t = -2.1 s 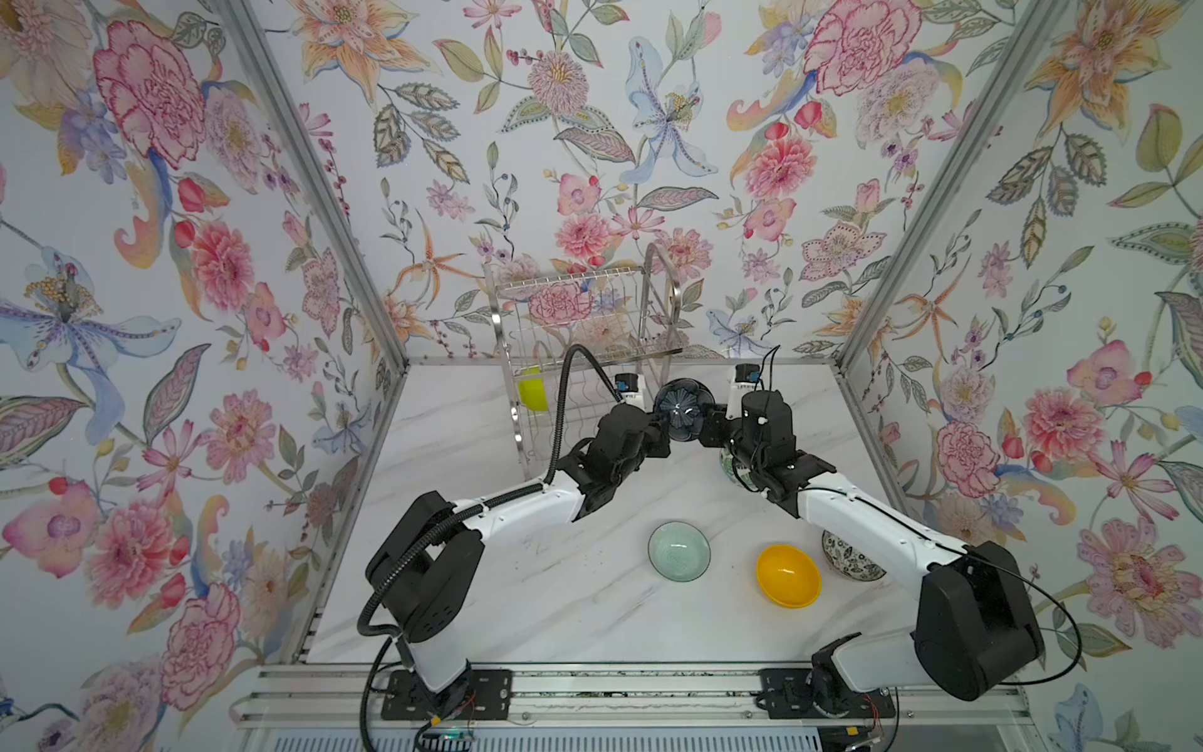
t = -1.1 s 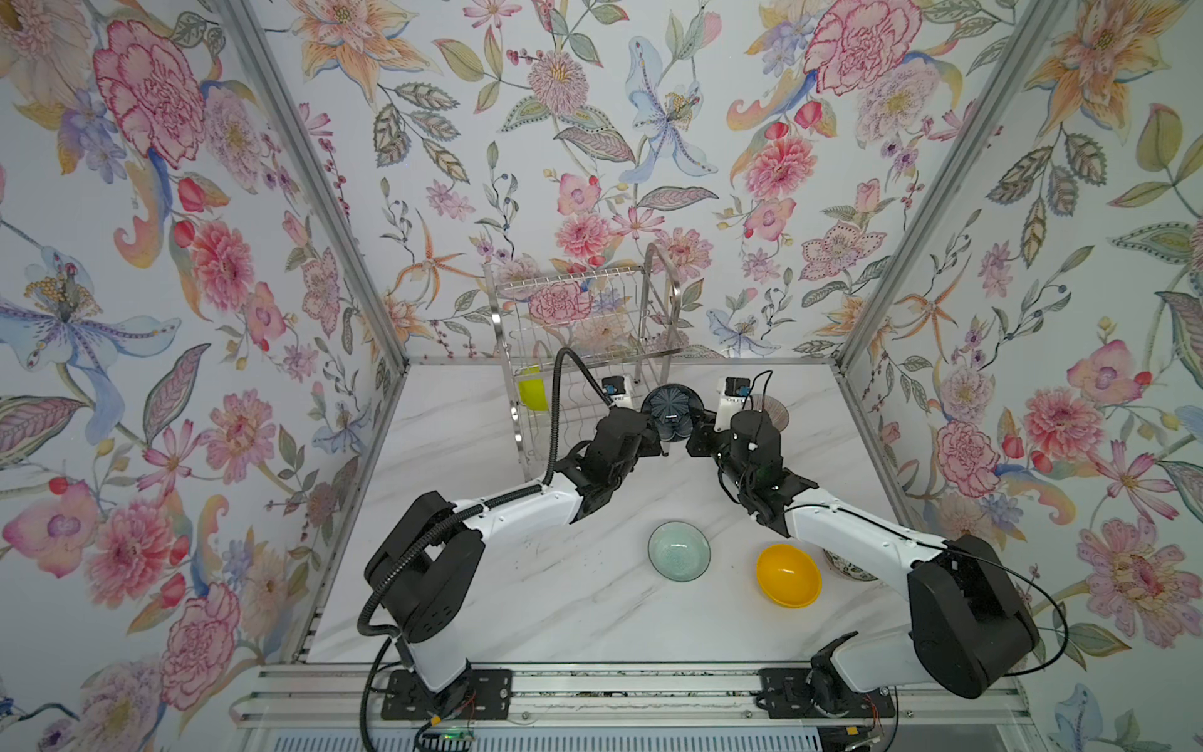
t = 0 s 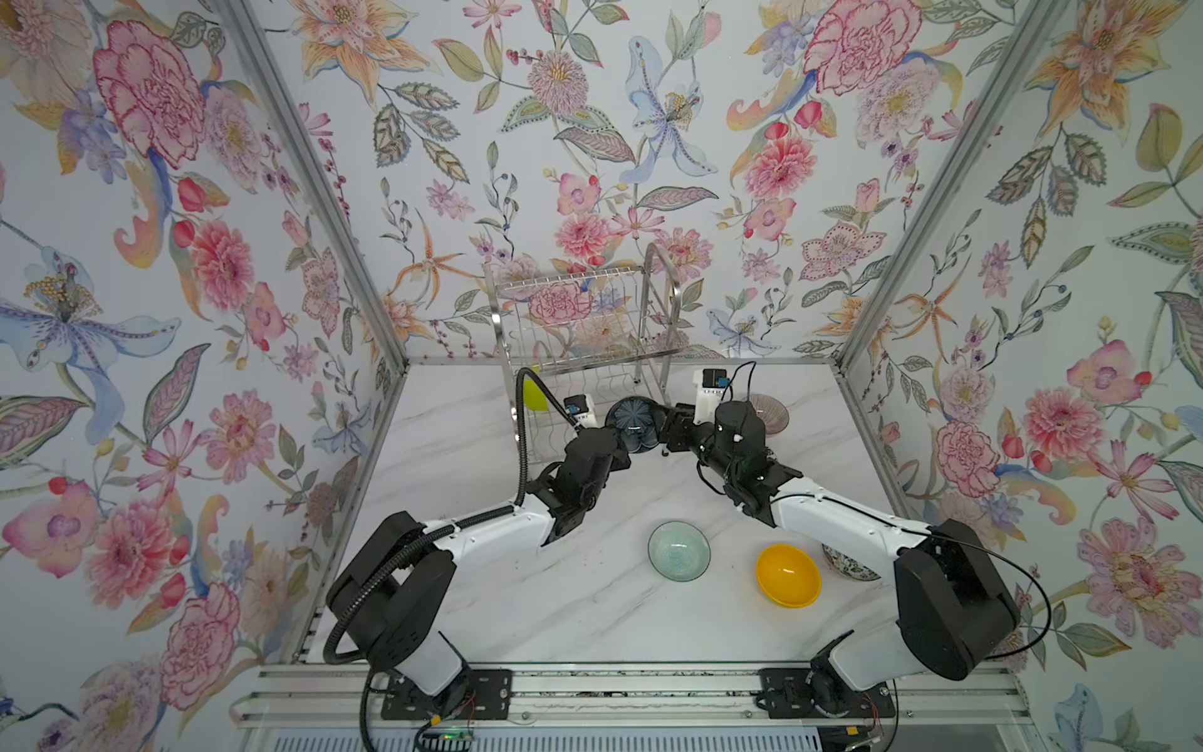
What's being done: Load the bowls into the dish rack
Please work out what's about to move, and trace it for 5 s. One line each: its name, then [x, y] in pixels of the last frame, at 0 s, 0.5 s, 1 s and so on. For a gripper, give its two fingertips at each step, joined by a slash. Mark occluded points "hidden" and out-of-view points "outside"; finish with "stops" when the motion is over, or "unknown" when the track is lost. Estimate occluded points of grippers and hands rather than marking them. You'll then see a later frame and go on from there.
dark blue patterned bowl: [633, 423] [626, 419] [625, 421] [627, 426] [630, 427] [630, 427] [631, 425] [633, 418] [632, 409] [610, 416] [583, 412]
robot's left gripper: [609, 428]/[613, 427] [594, 423]/[598, 421] [594, 435]/[598, 434] [598, 431]/[602, 431] [605, 435]/[609, 435] [605, 433]/[609, 434] [606, 433]/[610, 433] [595, 432]/[622, 433] [570, 431]/[620, 431] [534, 443]/[581, 437] [523, 458]/[563, 444]
robot's right gripper: [651, 406]/[675, 406] [672, 383]/[702, 396] [676, 379]/[681, 412] [647, 396]/[643, 425] [642, 402]/[638, 422] [639, 400]/[635, 413] [635, 407]/[634, 409] [638, 403]/[638, 405] [642, 399]/[642, 401] [608, 411]/[609, 411] [579, 411]/[580, 411]

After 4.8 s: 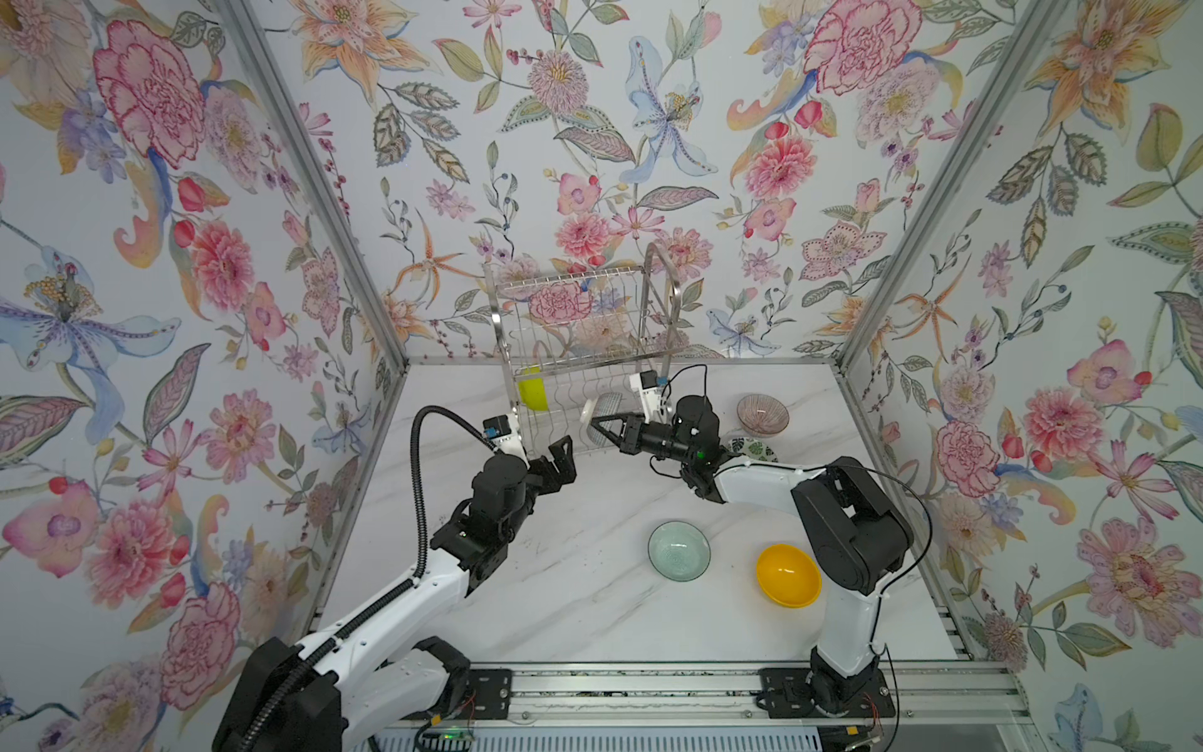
dark blue patterned bowl: [592, 419] [573, 404] [573, 399] [568, 391] [561, 390] stops
robot's right gripper: [593, 422]/[593, 422] [572, 407]/[573, 407] [572, 402]/[573, 402] [567, 389]/[567, 389] [559, 390]/[560, 390] [553, 385]/[554, 385] stops

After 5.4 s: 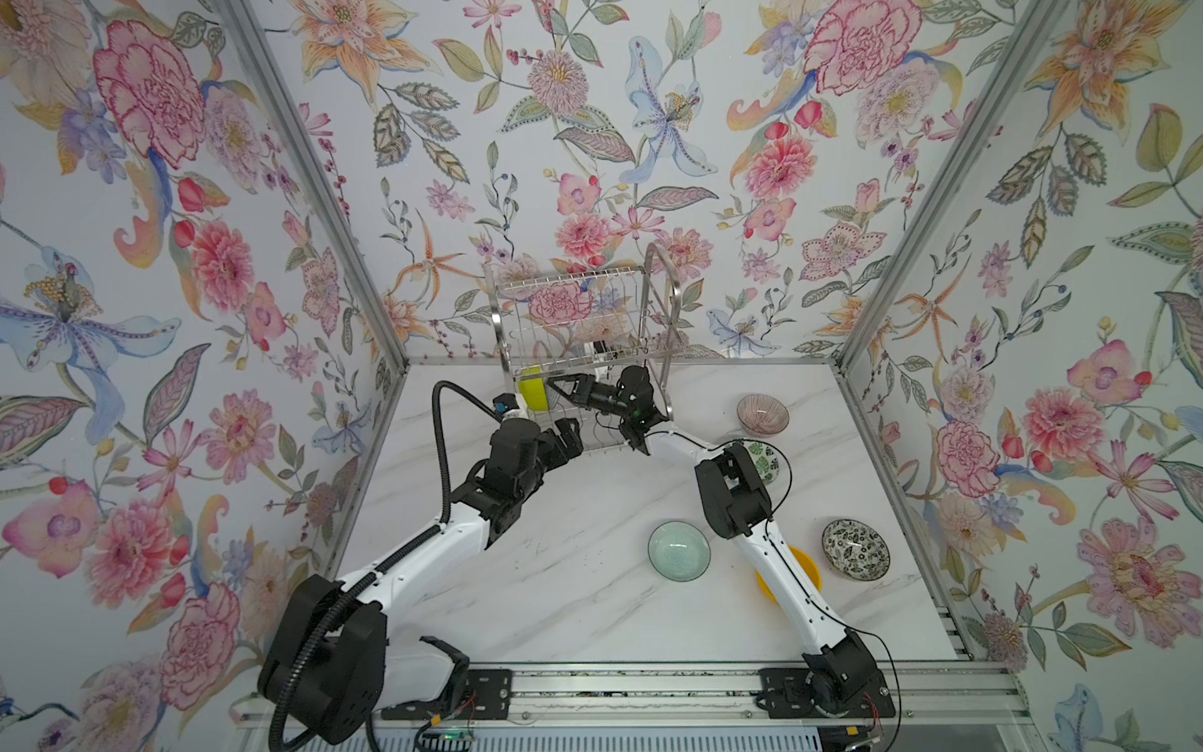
robot's left gripper: [538, 440]/[577, 423] [538, 440]/[577, 423] [536, 441]/[576, 423] [530, 447]/[570, 429] [526, 459]/[566, 442] [523, 463]/[564, 447] [519, 481]/[559, 466] [531, 477]/[569, 464] [569, 482]/[608, 474] [595, 488]/[636, 481] [597, 502]/[637, 493]
robot's right gripper: [546, 381]/[547, 382] [546, 380]/[548, 382] [557, 388]/[560, 390] [571, 387]/[575, 389] [570, 405]/[577, 405] [574, 408]/[586, 404] [573, 420]/[597, 413] [588, 436]/[618, 429] [654, 458]/[695, 457] [679, 505]/[719, 504] [679, 524]/[711, 522]

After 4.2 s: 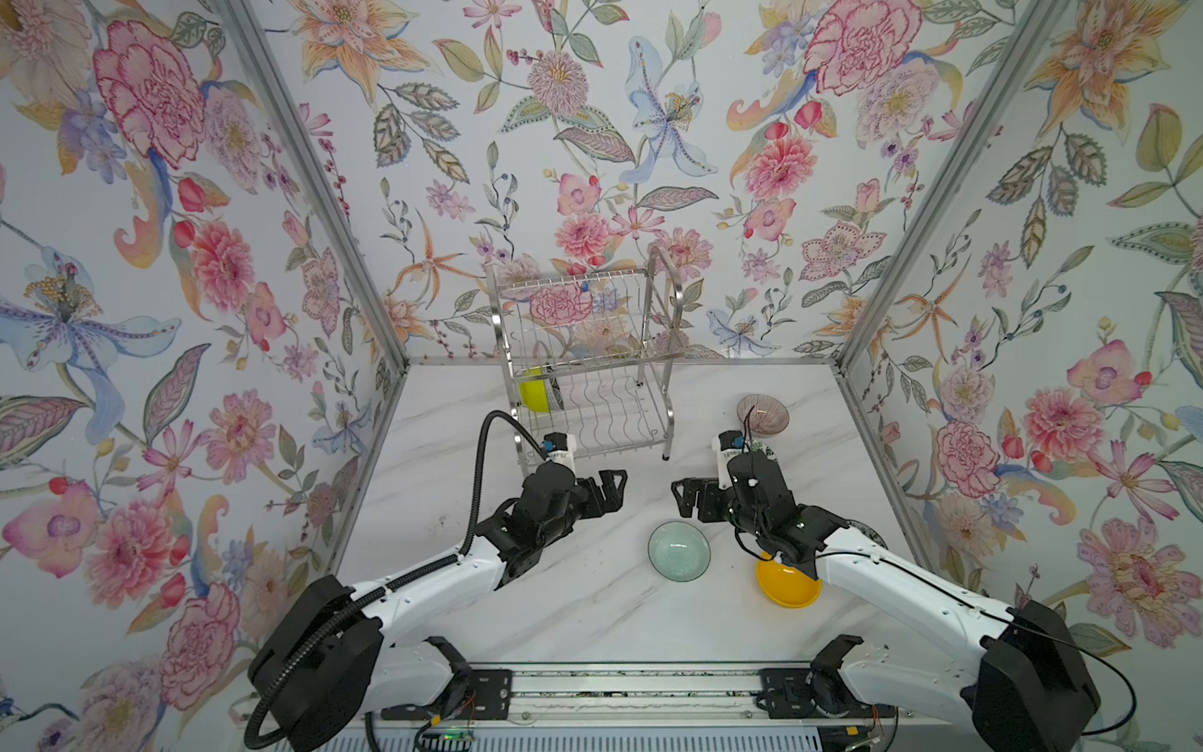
pale green bowl: [679, 551] [679, 551] [679, 551] [679, 550] [679, 549] [680, 534] [680, 513] [675, 495] [649, 489] [631, 472] [622, 456]
robot's left gripper: [586, 482]/[626, 475] [599, 496]/[640, 488] [603, 502]/[643, 494] [613, 499]/[653, 492] [612, 499]/[652, 492] [614, 493]/[655, 487] [608, 480]/[653, 474] [591, 481]/[637, 471] [587, 490]/[630, 478] [594, 484]/[626, 474] [602, 476]/[617, 472]
robot's right gripper: [673, 485]/[716, 484] [677, 512]/[713, 510] [684, 538]/[715, 538] [686, 555]/[711, 555] [685, 551]/[699, 551] [691, 533]/[696, 533] [702, 498]/[706, 499] [691, 491]/[696, 491] [660, 479]/[665, 478] [645, 462]/[650, 462] [637, 447]/[641, 446]

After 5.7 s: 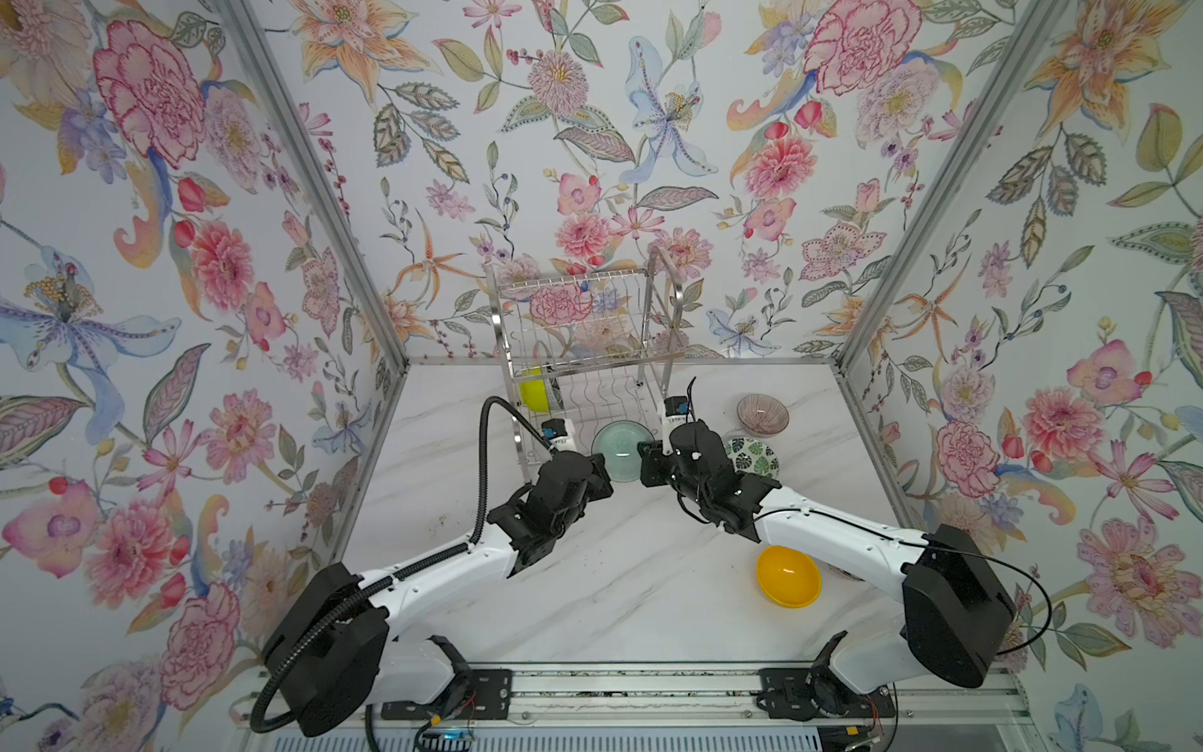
pale green bowl: [622, 451] [613, 448] [594, 434] [603, 441] [604, 441] [607, 439] [613, 437] [623, 434] [616, 432] [604, 423] [590, 411]
robot's left gripper: [600, 459]/[604, 458] [588, 456]/[592, 454] [566, 443]/[570, 442] [573, 445]/[577, 444] [578, 442]/[582, 442] [575, 445]/[579, 444] [556, 448]/[604, 444] [557, 469]/[603, 460] [557, 469]/[600, 456] [534, 450]/[574, 435] [536, 457]/[571, 442]
robot's right gripper: [638, 446]/[642, 446] [618, 433]/[650, 434] [642, 396]/[662, 420] [633, 394]/[634, 427] [620, 405]/[617, 433] [600, 409]/[599, 415] [609, 413]/[609, 416] [618, 416]/[619, 418] [610, 424]/[611, 426] [597, 416]/[599, 418] [585, 408]/[587, 409]

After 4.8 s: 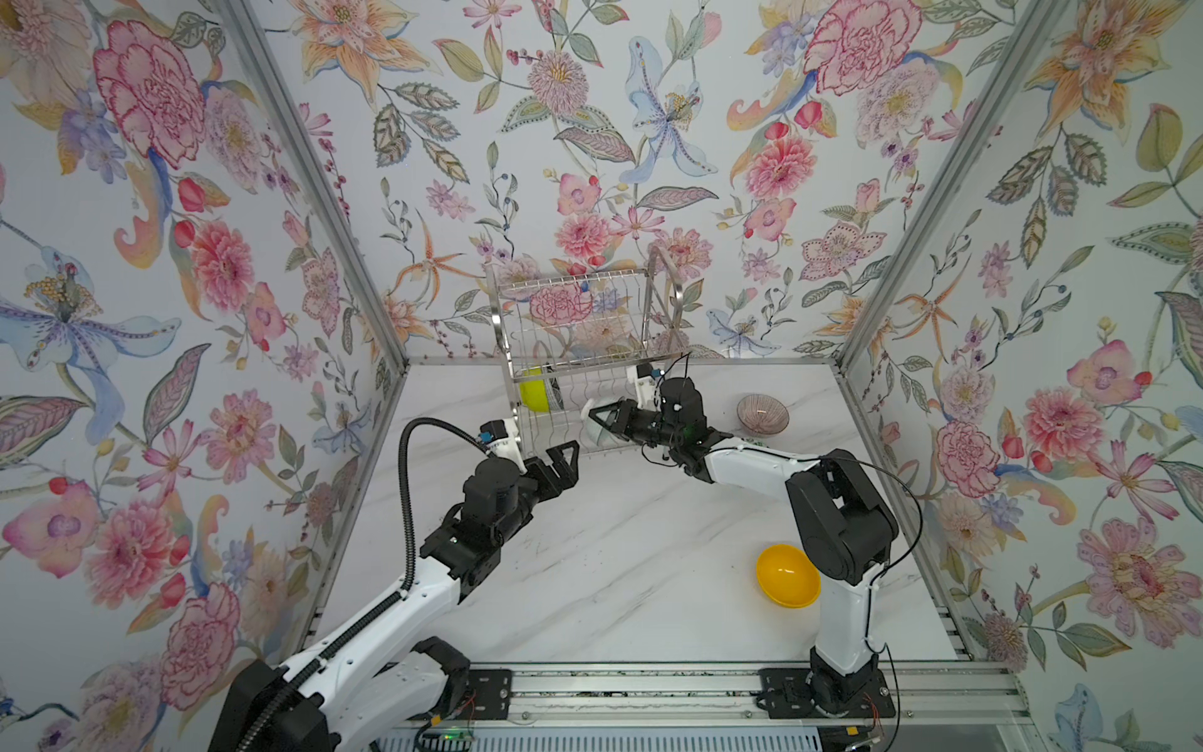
pale green bowl: [594, 417] [585, 402] [580, 389] [579, 383] [580, 380] [581, 379] [576, 379] [571, 384] [570, 391] [563, 394] [559, 394]
robot's left gripper: [539, 459]/[576, 444] [539, 456]/[573, 441] [538, 452]/[571, 437] [538, 453]/[571, 438] [539, 457]/[571, 440] [533, 453]/[565, 436] [529, 452]/[560, 433] [532, 455]/[561, 435] [529, 459]/[558, 439] [524, 461]/[553, 441] [519, 461]/[547, 440]
robot's right gripper: [591, 413]/[592, 414] [582, 399]/[583, 399] [574, 381]/[575, 382] [572, 373]/[573, 374] [577, 367]/[577, 368] [575, 366]/[576, 367] [566, 367]/[567, 367] [565, 377]/[566, 377] [565, 388]/[566, 388] [556, 393]/[557, 394] [554, 387]/[555, 388]

